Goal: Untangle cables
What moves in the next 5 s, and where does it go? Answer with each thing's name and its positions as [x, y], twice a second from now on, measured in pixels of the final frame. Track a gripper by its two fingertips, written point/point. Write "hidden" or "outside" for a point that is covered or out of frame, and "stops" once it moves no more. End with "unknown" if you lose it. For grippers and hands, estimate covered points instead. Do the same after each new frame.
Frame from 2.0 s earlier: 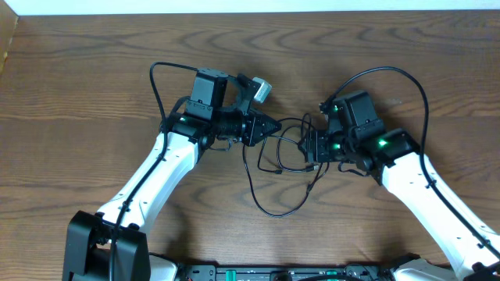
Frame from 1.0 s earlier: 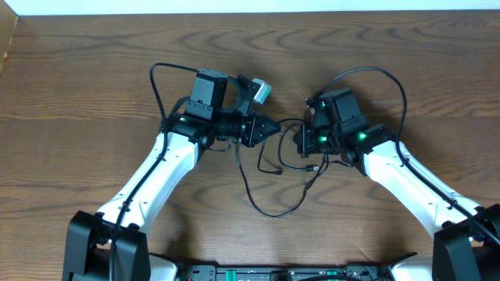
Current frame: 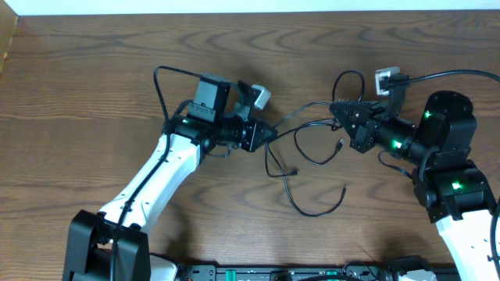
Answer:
long black cable: [316, 141] [324, 144] [330, 147] [329, 148] [330, 147] [332, 149] [326, 148] [307, 151] [302, 148] stops
short black USB cable: [302, 147] [309, 147] [315, 148] [315, 149] [314, 150] [310, 156] [300, 151] [294, 143] [293, 138] stops
robot's left gripper: [276, 134]/[277, 134] [281, 133]/[289, 139] [292, 132]/[300, 141] [300, 131]/[308, 142] [302, 132]/[310, 143] [301, 147]/[302, 147] [275, 133]/[276, 134] [284, 114]/[285, 115] [291, 101]/[292, 101] [302, 100]/[302, 101] [300, 99]/[301, 100]
robot's right gripper: [332, 105]/[332, 105] [335, 107]/[335, 107] [335, 109]/[335, 109] [328, 115]/[328, 115] [326, 111]/[326, 111] [326, 111]/[326, 111] [382, 128]/[382, 128] [343, 129]/[378, 137] [313, 144]/[334, 133] [301, 127]/[318, 106] [301, 116]/[301, 116]

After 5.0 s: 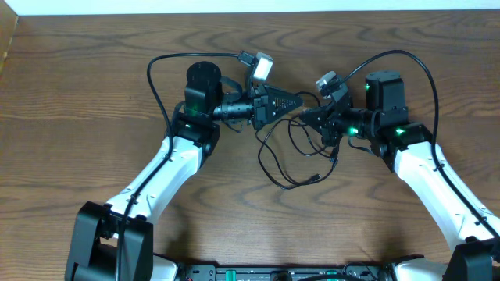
long black cable: [301, 147] [323, 122] [345, 97] [346, 97] [344, 103] [351, 106] [355, 107] [355, 109] [355, 109] [354, 112] [346, 117]
short black USB cable: [295, 138] [299, 142] [304, 146] [305, 146] [305, 146] [304, 147] [305, 147] [305, 148] [306, 148] [304, 146] [271, 142]
robot's left gripper: [301, 100]/[301, 100] [282, 113]/[283, 114] [276, 129]/[277, 130] [279, 134]/[282, 136] [281, 132]/[289, 136] [292, 126]/[304, 135] [297, 113]/[312, 123] [300, 117]/[318, 122] [314, 130]/[328, 129] [311, 127]/[312, 126] [270, 123]/[271, 122]
robot's right gripper: [301, 116]/[301, 116] [321, 102]/[321, 102] [358, 67]/[358, 67] [361, 66]/[361, 66] [348, 86]/[348, 86] [365, 91]/[365, 91] [370, 95]/[370, 95] stops

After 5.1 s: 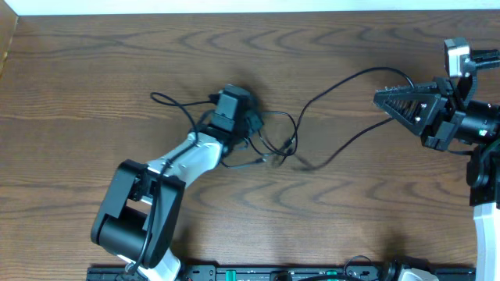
long black cable: [344, 119] [341, 123] [398, 131] [421, 123] [450, 116] [480, 133] [487, 139] [488, 143] [488, 145] stops
short black USB cable: [262, 140] [263, 130] [219, 117] [227, 124] [250, 131] [273, 141] [279, 142] [281, 140] stops
robot's left gripper: [257, 118]/[258, 118] [261, 106]/[262, 106] [202, 98]/[203, 97] [225, 107]/[226, 106] [258, 119]/[259, 119] [282, 132]/[283, 132] [287, 124]/[288, 124] [291, 125]/[292, 125] [295, 124]/[297, 125] stops
robot's right gripper: [375, 97]/[375, 97] [379, 107]/[379, 107] [449, 124]/[449, 124] [471, 100]/[471, 100] outside outside outside outside outside outside outside

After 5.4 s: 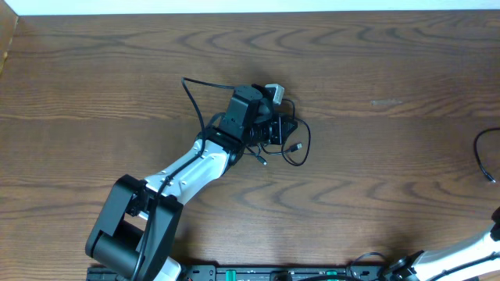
robot's left gripper: [295, 124]/[297, 124] [296, 124]/[297, 125] [303, 130]/[304, 130] [303, 129]/[305, 129] [303, 129]/[305, 129] [304, 130]/[306, 130] [305, 131]/[307, 131] [306, 129]/[308, 129] [307, 130]/[308, 130] [308, 131]/[309, 131] [310, 134]/[311, 134]
robot's right gripper: outside outside [498, 106]/outside [479, 115]/outside outside outside outside outside [480, 73]/outside outside [471, 49]/outside

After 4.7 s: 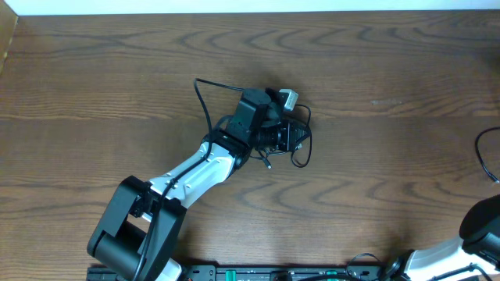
short black USB cable: [290, 140] [301, 134] [319, 126] [301, 115] [279, 106] [276, 107] [275, 107] [272, 105] stops
robot's left gripper: [309, 132]/[310, 132] [315, 131]/[316, 131] [322, 110]/[323, 111] [301, 93]/[303, 94] [278, 79]/[279, 79] [279, 80]/[280, 80] [280, 81]/[280, 80] [274, 75]/[275, 74] stops
robot's right gripper: outside [437, 52]/[472, 67] [410, 69]/[437, 77] [355, 103]/[373, 92] [318, 125]/[327, 103] [288, 141]/[294, 115] [279, 139]/[283, 115] [271, 131]/[274, 108] [268, 122]/[270, 101] [265, 114]/[267, 96] [257, 115]/[258, 101]

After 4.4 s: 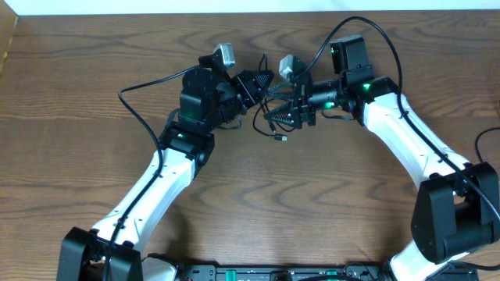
short black USB cable: [272, 104] [272, 104] [272, 104] [276, 105] [284, 107] [291, 108] [329, 115] [366, 122] [370, 125] [396, 109] [408, 62]
robot's left gripper: [271, 73]/[272, 73] [272, 74]/[273, 73] [272, 73]/[272, 73] [268, 76]/[278, 70] [264, 86]/[278, 81] [255, 116]/[273, 118] [228, 122]/[257, 129] [215, 125]/[252, 133] [214, 129]/[251, 137] [196, 117]/[237, 125] [196, 116]/[237, 124]
robot's right gripper: [265, 115]/[267, 95] [257, 117]/[258, 99] [258, 108]/[258, 108] [267, 108]/[267, 108] [281, 107]/[281, 107] [295, 107]/[295, 107] [325, 111]/[325, 111] [377, 99]/[377, 99] [395, 101]/[395, 101] [431, 83]/[431, 83] [446, 29]/[446, 29]

